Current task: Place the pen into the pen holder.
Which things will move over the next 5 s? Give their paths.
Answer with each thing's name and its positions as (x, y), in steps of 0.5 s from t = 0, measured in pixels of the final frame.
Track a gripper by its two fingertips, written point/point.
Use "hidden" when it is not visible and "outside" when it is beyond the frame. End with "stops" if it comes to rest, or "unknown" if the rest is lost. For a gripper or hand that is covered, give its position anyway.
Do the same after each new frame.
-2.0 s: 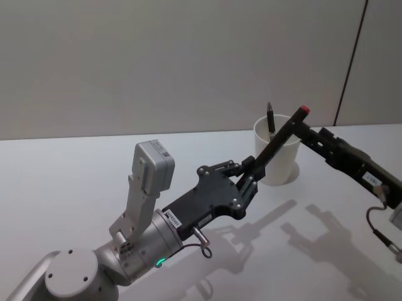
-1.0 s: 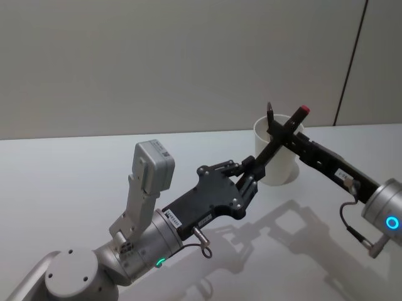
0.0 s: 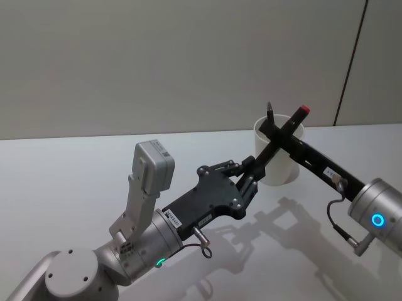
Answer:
black marker with red ends: (271, 148) (271, 148) (271, 148) (271, 152) (271, 156) (271, 159) (271, 159) (277, 153) (287, 140) (295, 122) (301, 108)
robot's left gripper: (255, 163)/(262, 169) (255, 163)/(262, 169) (255, 163)/(262, 169) (255, 164)/(262, 169) (255, 163)/(261, 169) (250, 157)/(269, 173) (243, 151)/(277, 181) stops
robot's right gripper: (264, 123)/(289, 136) (264, 121)/(288, 134) (267, 121)/(284, 131) (274, 125)/(280, 129) (274, 126)/(280, 129) (275, 126)/(280, 129) (274, 126)/(280, 129) (283, 118)/(288, 122) (296, 104)/(301, 108) (304, 86)/(308, 90) (310, 72)/(315, 76)

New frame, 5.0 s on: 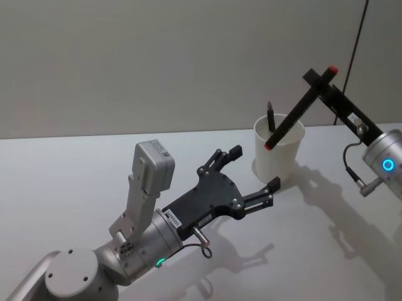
black marker with red ends: (301, 108) (306, 102) (307, 101) (305, 103) (302, 107) (290, 144) (274, 147) stops
robot's left gripper: (242, 151)/(278, 182) (242, 151)/(278, 182) (242, 151)/(278, 182) (242, 151)/(278, 182) (242, 151)/(278, 182) (242, 151)/(278, 182) (242, 151)/(278, 182) (242, 151)/(278, 182) (242, 151)/(278, 182) (240, 149)/(275, 179) (215, 134)/(252, 159)
robot's right gripper: (310, 72)/(315, 76) (315, 66)/(320, 70) (316, 66)/(321, 69) (310, 69)/(316, 71) (302, 74)/(309, 74) (291, 77)/(301, 75) (277, 80)/(305, 72) (272, 82)/(309, 72) (275, 79)/(312, 69) (286, 74)/(325, 64) (295, 101)/(335, 90)

